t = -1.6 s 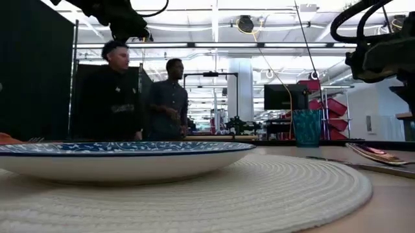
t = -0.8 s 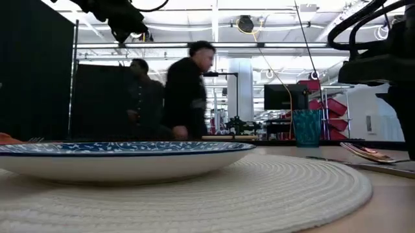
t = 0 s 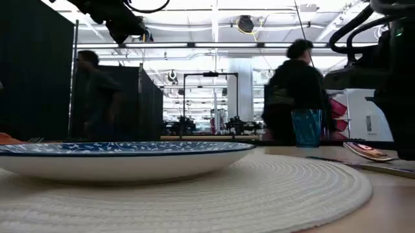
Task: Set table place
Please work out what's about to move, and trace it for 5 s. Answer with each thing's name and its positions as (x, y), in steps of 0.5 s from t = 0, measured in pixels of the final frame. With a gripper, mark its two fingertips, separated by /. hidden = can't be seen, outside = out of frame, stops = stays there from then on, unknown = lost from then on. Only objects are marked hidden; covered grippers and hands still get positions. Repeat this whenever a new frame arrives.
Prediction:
left gripper: (117, 43)/(121, 43) (117, 44)/(121, 44) (117, 44)/(121, 44) (117, 44)/(121, 44) (121, 37)/(125, 37) (127, 29)/(131, 29) (127, 32)/(130, 32) stops
right gripper: (402, 159)/(414, 161) (398, 150)/(414, 153) (393, 141)/(413, 145) (368, 138)/(393, 140) (338, 99)/(356, 100) (311, 68)/(322, 68) (310, 96)/(320, 96) (309, 112)/(319, 111) (309, 112)/(319, 111) (309, 111)/(320, 110) (312, 114)/(323, 112)

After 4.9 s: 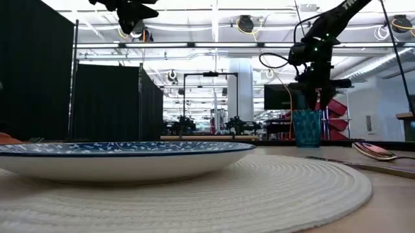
teal textured cup: (307, 128) (306, 123) (306, 118) (298, 113) (286, 108) (279, 107) (289, 113) (296, 117) (298, 120) stops
right gripper: (312, 115)/(324, 113) (312, 113)/(323, 111) (312, 111)/(323, 110) (305, 107)/(315, 106) (293, 103)/(303, 103) (286, 106)/(298, 105) (297, 109)/(306, 107) (304, 111)/(312, 109) (302, 114)/(312, 111) (296, 89)/(307, 85) (290, 47)/(300, 41)

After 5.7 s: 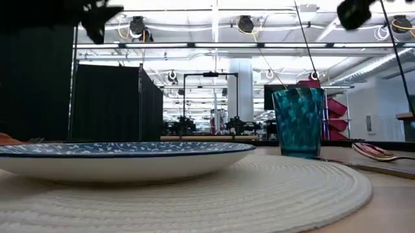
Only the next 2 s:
left gripper: (97, 43)/(102, 43) (93, 70)/(99, 69) (91, 81)/(97, 81) (89, 85)/(96, 84) (88, 86)/(94, 85)
right gripper: (376, 0)/(388, 0) (390, 39)/(400, 39) (396, 53)/(405, 54) (398, 63)/(407, 64) (400, 74)/(410, 74)

